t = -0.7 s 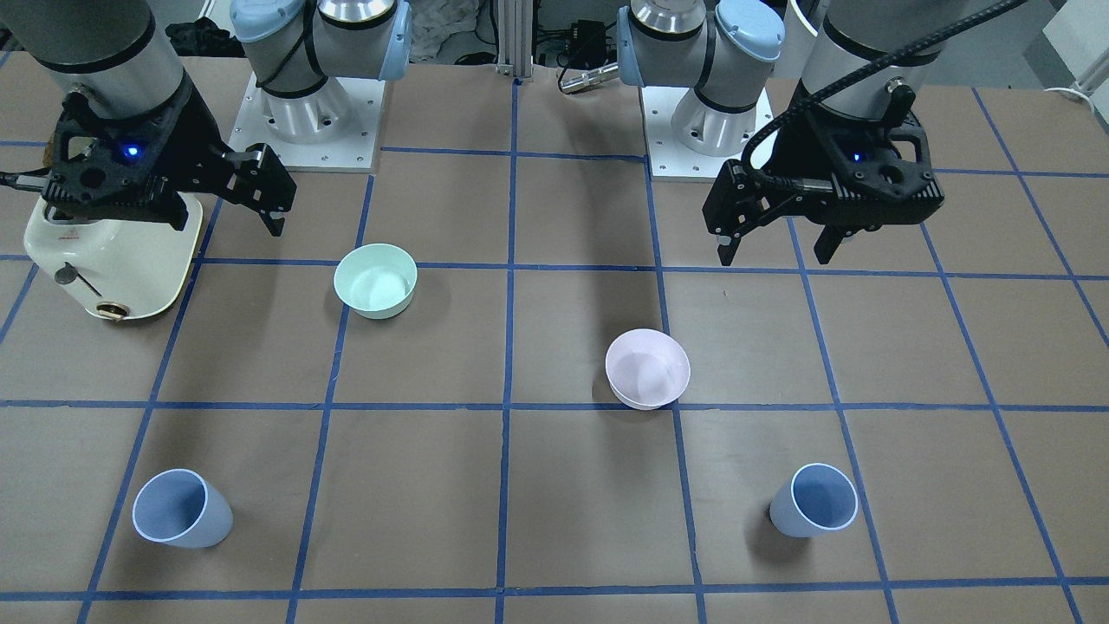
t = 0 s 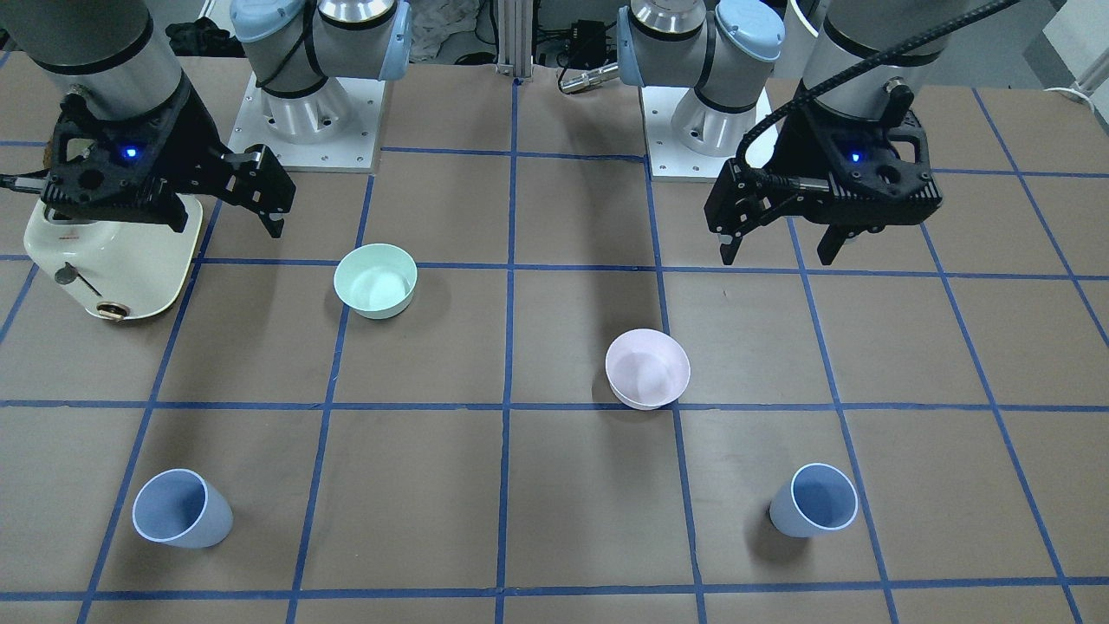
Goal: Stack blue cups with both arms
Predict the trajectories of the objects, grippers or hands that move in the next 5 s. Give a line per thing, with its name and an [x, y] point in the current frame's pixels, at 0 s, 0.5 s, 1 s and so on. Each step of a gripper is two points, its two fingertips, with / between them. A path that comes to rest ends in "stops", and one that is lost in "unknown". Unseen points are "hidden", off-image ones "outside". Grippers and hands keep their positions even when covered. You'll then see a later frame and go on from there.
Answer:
blue cup: [182, 508] [182, 508] [182, 508] [182, 508] [182, 508] [182, 508] [176, 507] [170, 507] [163, 506] [194, 503] [225, 500]
blue cup: [813, 501] [813, 501] [813, 501] [813, 501] [813, 501] [813, 501] [813, 501] [813, 501] [813, 501] [693, 477] [573, 452]
robot's left gripper: [816, 257]/[728, 257] [814, 257]/[726, 258] [804, 259]/[717, 259] [797, 278]/[712, 277] [798, 369]/[717, 364] [803, 468]/[728, 460] [810, 496]/[740, 488] [799, 491]/[753, 486] [780, 487]/[776, 486] [716, 483]/[713, 483] [549, 444]/[546, 443]
robot's right gripper: [277, 233]/[189, 228] [235, 259]/[144, 251] [161, 378]/[65, 374] [145, 497]/[51, 497] [148, 519]/[64, 520] [166, 517]/[87, 518] [167, 512]/[116, 513] [141, 510]/[137, 510] [129, 506]/[125, 506] [172, 502]/[167, 502] [200, 498]/[195, 498]

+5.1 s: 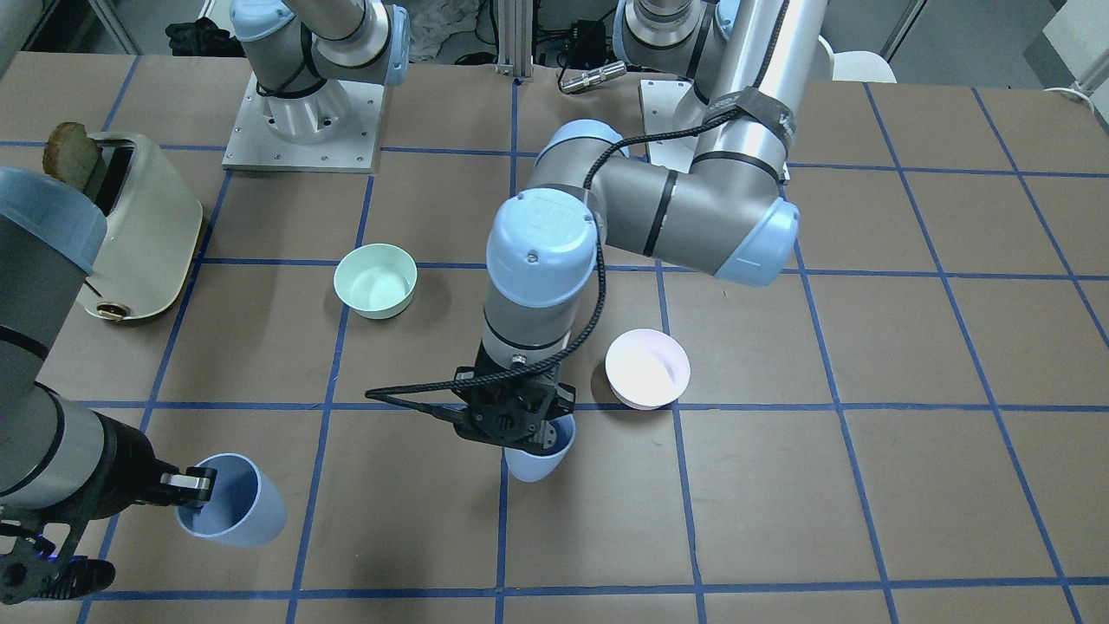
blue cup: [234, 499] [242, 485] [264, 463] [325, 423] [417, 389] [495, 361] [494, 373] [492, 384] [491, 388] [489, 393] [487, 399]
blue cup: [539, 445] [512, 428] [492, 416] stops
robot's left gripper: [515, 427]/[511, 427] [480, 400]/[476, 399] [528, 398]/[473, 387] [646, 296]/[562, 285] [755, 253]/[672, 251] [783, 257]/[701, 257] [792, 250]/[710, 250] stops
robot's right gripper: [202, 497]/[197, 497] [207, 483]/[202, 483] [224, 465]/[220, 465] [294, 416]/[289, 415] [418, 366]/[414, 365] [465, 351]/[461, 351] [466, 373]/[462, 372] [463, 373]/[458, 372] [462, 376]/[458, 375] [467, 380]/[446, 376] [416, 368]/[337, 355]

